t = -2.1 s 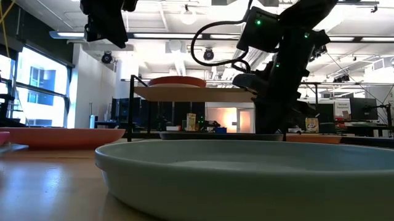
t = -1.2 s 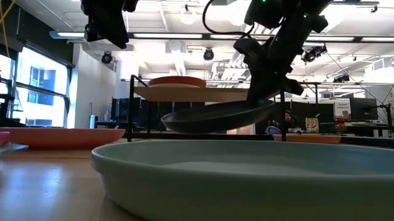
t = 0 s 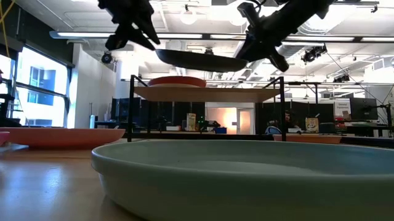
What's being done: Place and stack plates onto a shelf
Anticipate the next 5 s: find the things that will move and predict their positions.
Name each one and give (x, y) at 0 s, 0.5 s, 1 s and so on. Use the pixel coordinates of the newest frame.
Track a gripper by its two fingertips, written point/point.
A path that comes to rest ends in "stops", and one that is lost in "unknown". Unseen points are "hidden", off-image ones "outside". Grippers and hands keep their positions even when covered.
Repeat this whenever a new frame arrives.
dark gray plate: (202, 61) (203, 63) (199, 68) (202, 55) (206, 38) (192, 41) (177, 61) (178, 72) (177, 79) stops
robot's left gripper: (155, 51)/(159, 47) (167, 64)/(171, 59) (167, 67)/(168, 66) (173, 59)/(173, 59) (175, 51)/(176, 51) (166, 48)/(166, 48) (152, 63)/(153, 63) (154, 77)/(154, 77) (153, 78)/(156, 77) (153, 79)/(158, 75) (149, 68)/(153, 65)
robot's right gripper: (234, 64)/(234, 64) (233, 64)/(233, 64) (233, 63)/(233, 63) (224, 48)/(228, 56) (237, 22)/(241, 32) (243, 20)/(247, 29) (246, 27)/(250, 35) (249, 33)/(253, 40) stops

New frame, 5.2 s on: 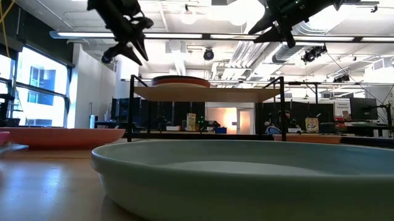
coral red plate: (61, 138) (61, 138) (61, 138) (61, 138) (61, 138) (63, 138) (71, 134) (94, 94) (129, 46) (166, 25) (177, 46)
robot's left gripper: (143, 64)/(148, 61) (107, 63)/(112, 60) (73, 96)/(77, 94) (53, 120)/(58, 120) (44, 129)/(49, 129) (48, 133)/(51, 133) (50, 133)/(50, 133) (68, 99)/(68, 99) (103, 57)/(103, 57) (141, 35)/(141, 35) (154, 51)/(154, 51)
robot's right gripper: (249, 34)/(253, 41) (250, 37)/(254, 43) (251, 40)/(255, 47) (252, 42)/(256, 48) (253, 45)/(258, 51) stops

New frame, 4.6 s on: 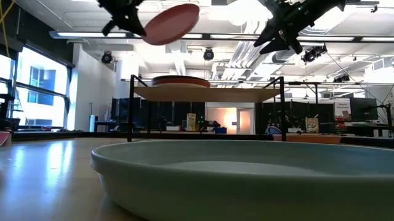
coral red plate: (171, 25) (179, 51) (181, 68) (180, 72) (179, 77) stops
robot's left gripper: (146, 36)/(146, 36) (154, 56)/(154, 56) (156, 71)/(156, 71) (153, 75)/(153, 75) (152, 76)/(154, 75) (150, 73)/(154, 71) (152, 59)/(155, 56) (158, 52)/(161, 49) (152, 46)/(154, 42) (127, 48)/(129, 44) (121, 50)/(124, 47)
robot's right gripper: (254, 47)/(259, 53) (254, 47)/(259, 53) (254, 47)/(259, 53) (254, 47)/(259, 53) (254, 47)/(259, 53) (254, 47)/(259, 53) (271, 63)/(275, 67) (306, 82)/(307, 84) (304, 100)/(301, 100) (312, 111)/(310, 112) (318, 133)/(316, 133)

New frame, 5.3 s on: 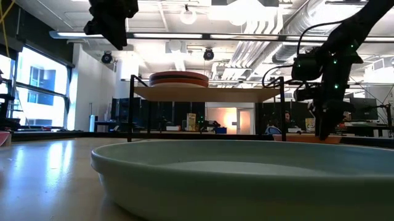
orange plate: (307, 139) (308, 139) (311, 139) (314, 135) (318, 124) (302, 93) (277, 64) (248, 56) (240, 71) (239, 81) (238, 85)
robot's right gripper: (320, 140)/(317, 138) (324, 147)/(322, 146) (322, 143)/(322, 143) (320, 135)/(320, 135) (317, 117)/(317, 117) (301, 87)/(301, 87) (277, 50)/(277, 50) (259, 48)/(259, 48) (253, 66)/(253, 66) (252, 78)/(252, 78) (254, 81)/(253, 81)

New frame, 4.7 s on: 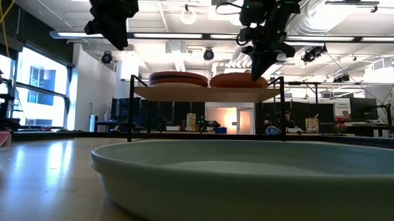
robot's left gripper: (123, 51)/(126, 48) (122, 51)/(126, 48) (118, 45)/(121, 41) (74, 22)/(73, 15) (4, 37)/outside outside outside outside outside outside outside
robot's right gripper: (253, 81)/(253, 81) (254, 81)/(252, 81) (258, 67)/(255, 68) (258, 39)/(257, 42) (266, 19)/(264, 25) (275, 5)/(273, 12) stops

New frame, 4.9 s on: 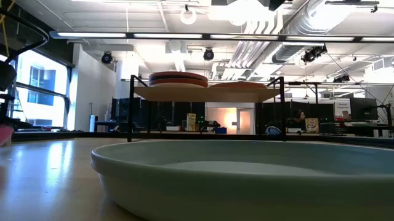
pink plate: (4, 134) (10, 121) (17, 107) (31, 92) (78, 71) (121, 55) (144, 56) (164, 55) (172, 58) (178, 63) (186, 68)
robot's left gripper: outside outside outside outside (67, 63)/(67, 63) (106, 65)/(106, 65) (124, 62)/(124, 62) (133, 65)/(133, 65) (138, 66)/(138, 66) (139, 64)/(140, 64) (142, 61)/(147, 57)
robot's right gripper: (274, 2)/(273, 10) (274, 2)/(273, 10) (274, 2)/(273, 10) (258, 7)/(259, 13) (237, 12)/(240, 20) (212, 15)/(217, 22) (198, 33)/(204, 39) (192, 34)/(199, 40) (195, 48)/(200, 51) (198, 51)/(199, 52) (206, 56)/(206, 56)

